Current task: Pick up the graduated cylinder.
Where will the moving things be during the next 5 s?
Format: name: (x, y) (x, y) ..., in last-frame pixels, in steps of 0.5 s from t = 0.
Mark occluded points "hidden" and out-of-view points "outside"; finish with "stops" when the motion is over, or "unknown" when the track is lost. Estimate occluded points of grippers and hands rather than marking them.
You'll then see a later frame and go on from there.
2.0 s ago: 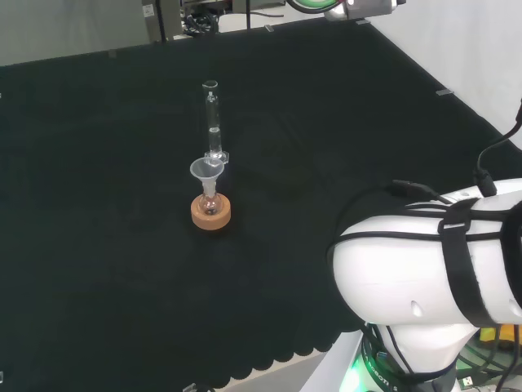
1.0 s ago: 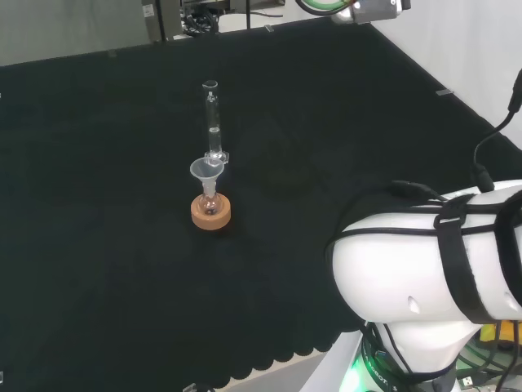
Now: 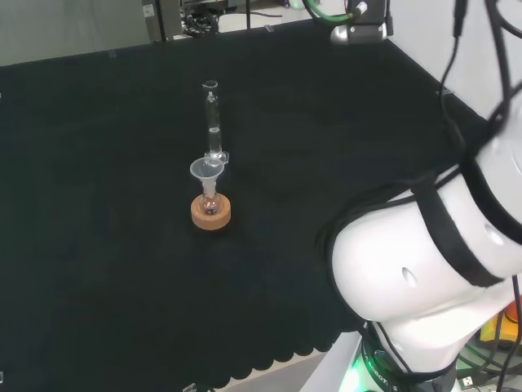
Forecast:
robot's hand: outside (273, 14) (264, 13) (249, 44) (236, 75) (236, 101) (229, 106) (224, 113) (218, 116) (211, 118) (208, 120)

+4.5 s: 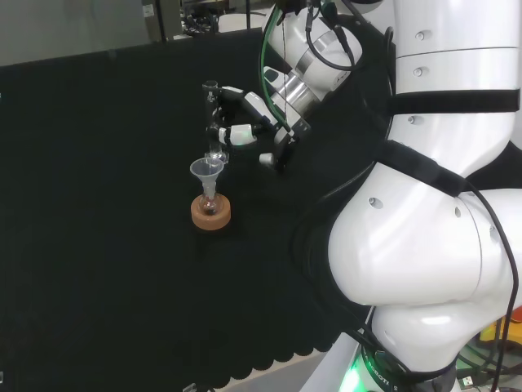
glass graduated cylinder: (214, 123) (214, 123) (214, 123) (214, 123) (214, 123) (213, 123) (215, 122) (220, 119) (225, 111) (230, 104) (246, 106)
robot's hand: (211, 118) (208, 120) (205, 124) (207, 123) (207, 123) (208, 124) (206, 123) (207, 121) (209, 116) (216, 112) (234, 106)

